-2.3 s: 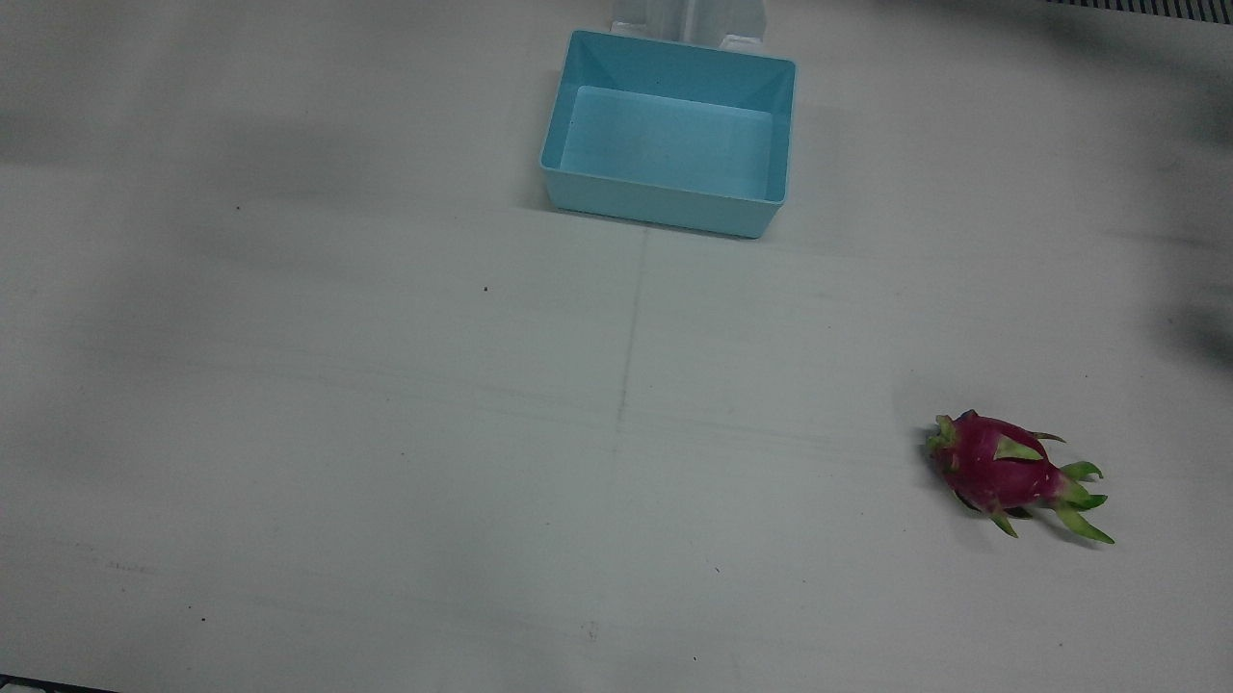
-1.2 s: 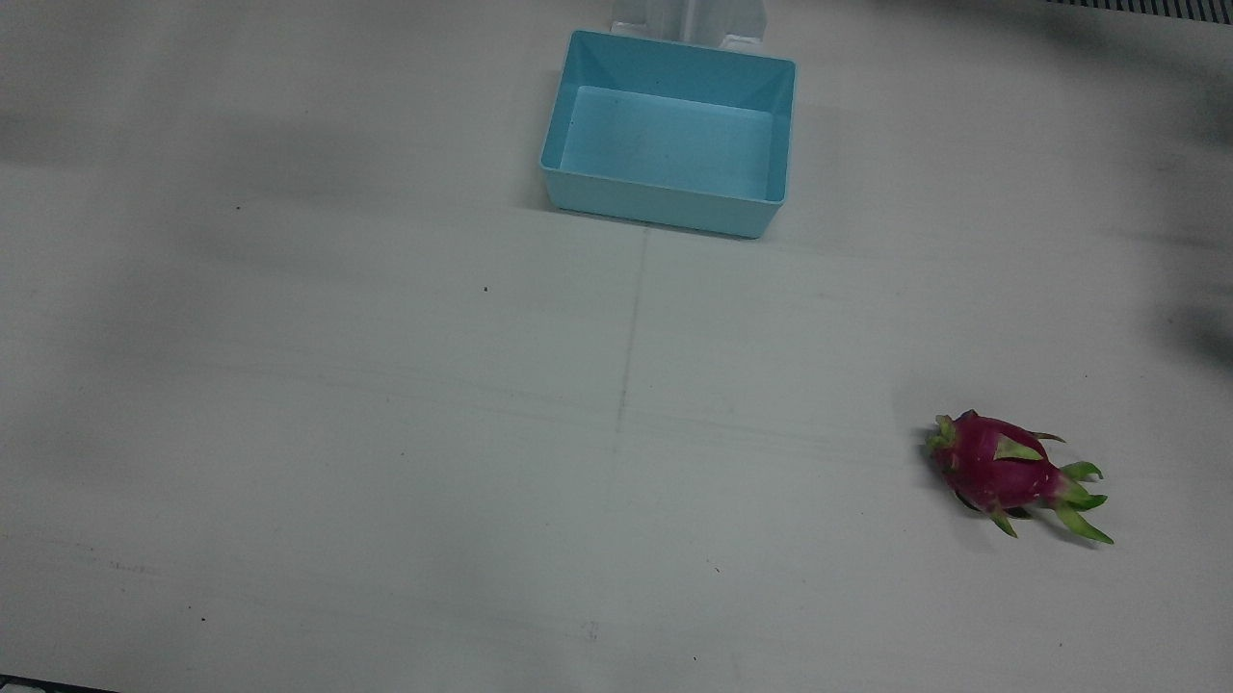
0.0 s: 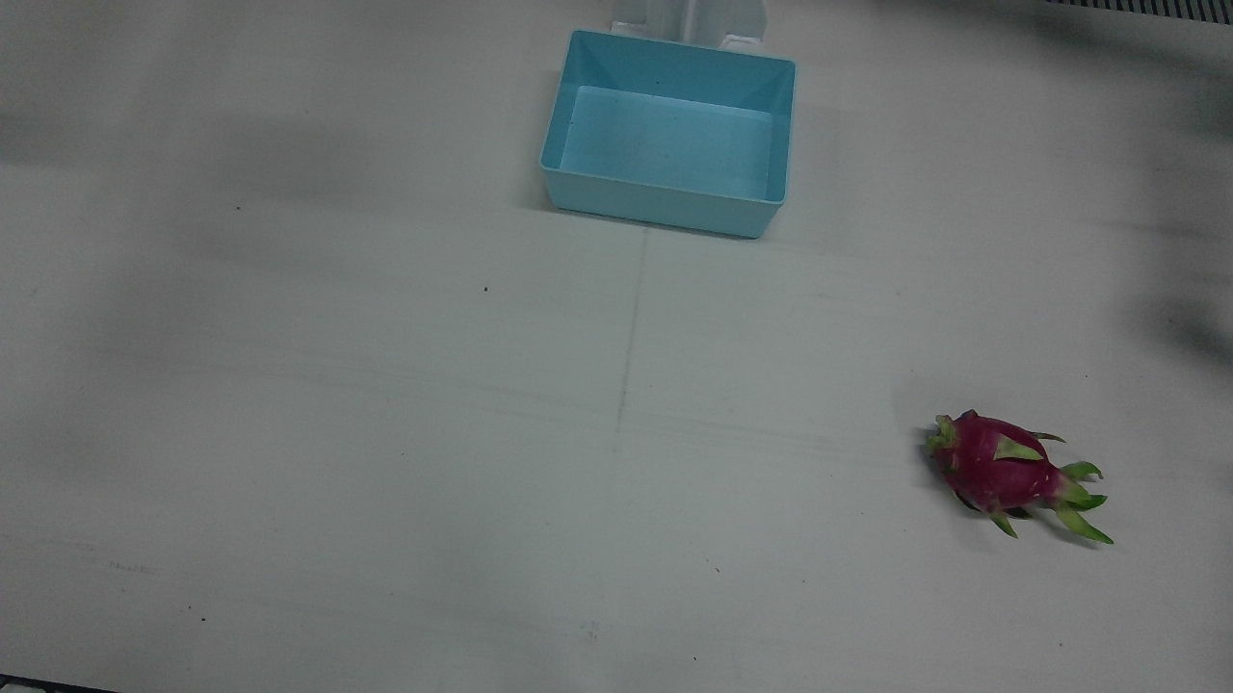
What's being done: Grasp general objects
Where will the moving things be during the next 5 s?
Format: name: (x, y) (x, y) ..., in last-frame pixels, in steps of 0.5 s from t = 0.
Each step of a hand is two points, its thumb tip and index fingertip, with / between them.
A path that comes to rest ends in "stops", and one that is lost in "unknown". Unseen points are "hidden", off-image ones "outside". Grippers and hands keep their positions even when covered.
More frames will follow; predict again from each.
white five-fingered robot hand: outside outside outside outside (986, 371)/(957, 437) (999, 400)/(950, 456) (1007, 421)/(939, 475) (1004, 418)/(920, 497) (1002, 416)/(901, 519) (993, 409)/(896, 491) (990, 406)/(905, 473)

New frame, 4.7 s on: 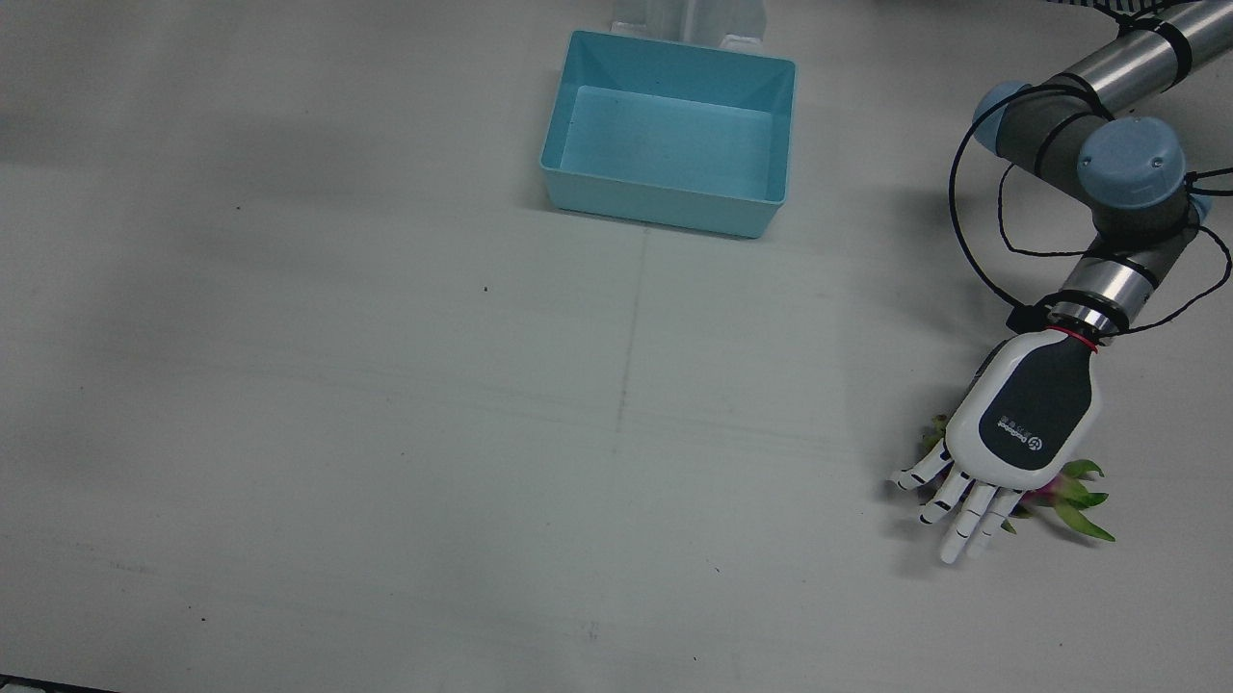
pink dragon fruit: (1008, 466) (1009, 465) (1011, 464) (1008, 458) (1002, 450) (959, 409) (894, 348) (828, 276) (763, 193) (697, 111) (670, 85)
white five-fingered robot hand: (988, 406)/(894, 477) (992, 406)/(913, 470) (995, 406)/(932, 462) (992, 402)/(936, 456) (987, 395)/(932, 449) (949, 355)/(889, 400) (894, 294)/(823, 325) (833, 225)/(759, 246) (770, 148)/(695, 161) (706, 72)/(632, 77) (672, 33)/(604, 34)

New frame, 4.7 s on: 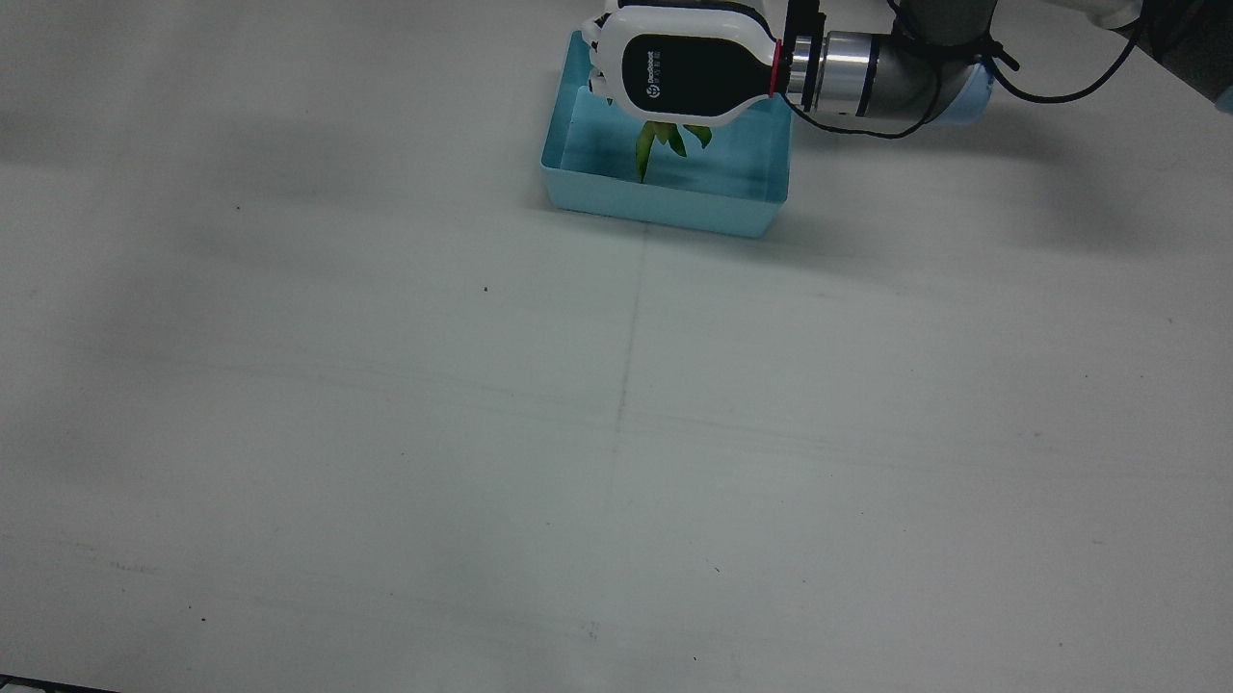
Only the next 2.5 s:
pink dragon fruit: (669, 75) (672, 93) (675, 110) stops
white five-fingered robot hand: (678, 39)/(605, 40) (667, 29)/(604, 29) (657, 19)/(603, 18) (687, 75)/(642, 67) (764, 207)/(724, 186) (828, 316)/(792, 285)

